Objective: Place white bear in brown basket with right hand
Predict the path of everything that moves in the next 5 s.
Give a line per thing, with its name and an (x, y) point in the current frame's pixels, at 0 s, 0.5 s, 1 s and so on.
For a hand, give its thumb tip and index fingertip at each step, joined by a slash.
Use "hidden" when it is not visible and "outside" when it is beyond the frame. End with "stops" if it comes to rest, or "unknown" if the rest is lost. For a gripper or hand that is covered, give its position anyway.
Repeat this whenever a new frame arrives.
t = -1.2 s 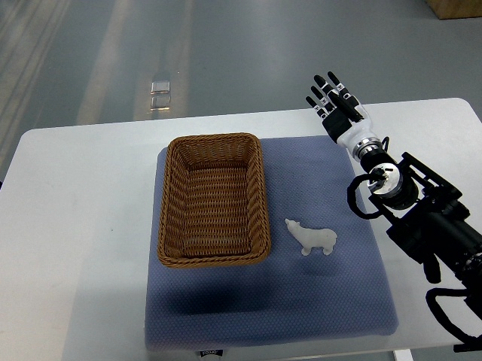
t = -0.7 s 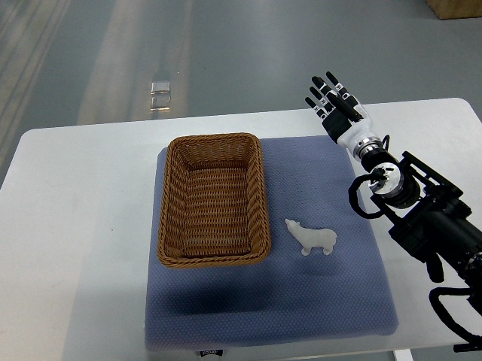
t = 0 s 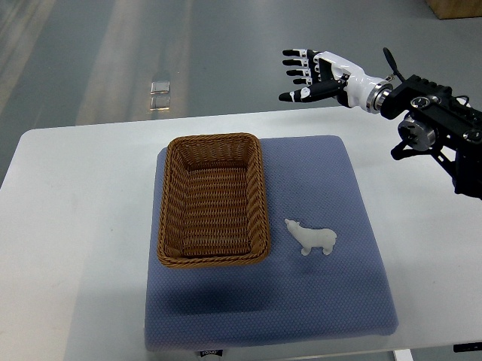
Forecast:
white toy bear: (313, 237) (313, 237) (313, 237) (313, 237) (313, 237) (313, 237) (313, 237) (312, 239) (315, 218) (289, 184) (255, 149)
right robot hand: (280, 97)/(284, 53) (330, 132)/(301, 92) (343, 161)/(308, 120) (339, 210)/(299, 170) (325, 235)/(291, 195) (321, 245)/(292, 206) (314, 253)/(291, 218) (309, 252)/(294, 224) (310, 227)/(301, 203) (284, 192)/(274, 169) (251, 157)/(240, 133)

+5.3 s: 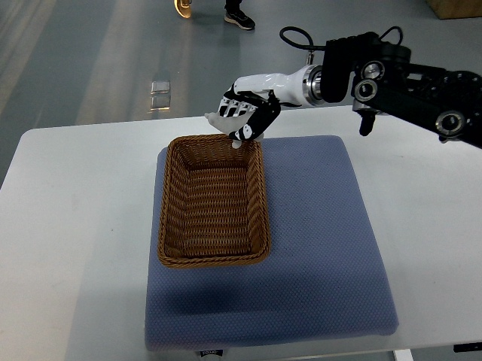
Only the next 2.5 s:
white toy bear: (235, 128) (230, 147) (224, 166) (219, 185) stops
right robot hand: (231, 136)/(220, 112) (226, 158)/(213, 131) (221, 180)/(206, 150) (216, 202)/(200, 168) (267, 144)/(259, 115) (318, 86)/(318, 62)

